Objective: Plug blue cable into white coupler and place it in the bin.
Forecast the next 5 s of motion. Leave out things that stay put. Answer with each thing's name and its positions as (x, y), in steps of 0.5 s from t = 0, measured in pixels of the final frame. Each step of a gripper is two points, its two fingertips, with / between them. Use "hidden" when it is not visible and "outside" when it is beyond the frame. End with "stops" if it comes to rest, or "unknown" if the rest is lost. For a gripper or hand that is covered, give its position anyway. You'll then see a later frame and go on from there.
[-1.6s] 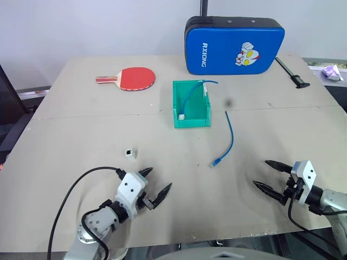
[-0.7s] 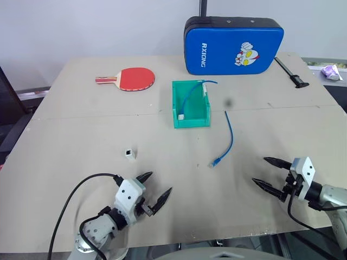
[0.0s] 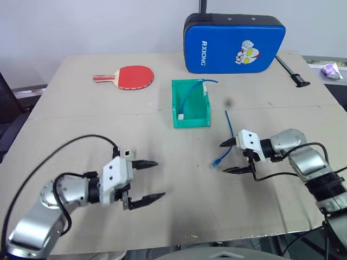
blue network cable: (229, 142) (226, 145) (223, 147) (222, 148) (224, 148) (224, 148) (224, 145) (229, 136) (237, 127) (238, 127) (240, 127)
left gripper: (158, 164)/(166, 193) (157, 164)/(165, 193) (155, 164)/(164, 192) (163, 157)/(171, 183) (184, 143)/(190, 165) (194, 140)/(197, 161) (196, 143)/(198, 154) (204, 143)/(205, 146) (215, 140)/(216, 141) (218, 140)/(219, 141) (216, 139)/(219, 146)
right gripper: (219, 146)/(222, 171) (212, 148)/(214, 166) (205, 151)/(206, 160) (215, 155)/(215, 167) (241, 159)/(234, 176) (249, 158)/(238, 180) (247, 157)/(235, 180) (235, 147)/(226, 163) (221, 133)/(216, 138) (219, 130)/(216, 133) (223, 128)/(221, 131)

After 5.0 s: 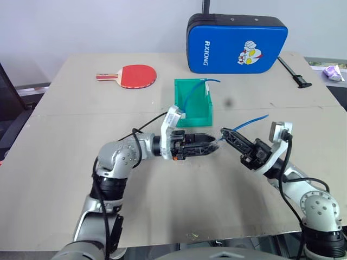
blue network cable: (240, 127) (242, 123) (240, 121) (239, 120) (236, 114) (223, 90) (218, 92) (218, 89) (211, 87) (209, 86) (212, 74)
white coupler: hidden hidden (133, 151) (132, 151) (141, 144) (178, 120) (181, 124) (182, 124) (180, 127) (180, 125) (183, 109)
left gripper: (216, 139)/(219, 146) (162, 153)/(176, 158) (123, 165)/(144, 167) (126, 157)/(139, 157) (139, 144)/(145, 144) (175, 119)/(182, 121) (178, 120)/(186, 125) (179, 120)/(186, 125) (178, 123)/(185, 128) (174, 123)/(184, 129) (162, 115)/(183, 125)
right gripper: (223, 128)/(221, 131) (222, 127)/(220, 129) (217, 128)/(215, 131) (215, 128)/(213, 132) (209, 123)/(206, 127) (190, 104)/(185, 109) (182, 109)/(179, 113) (182, 109)/(179, 113) (181, 112)/(178, 117) (181, 109)/(178, 114) (184, 93)/(180, 97)

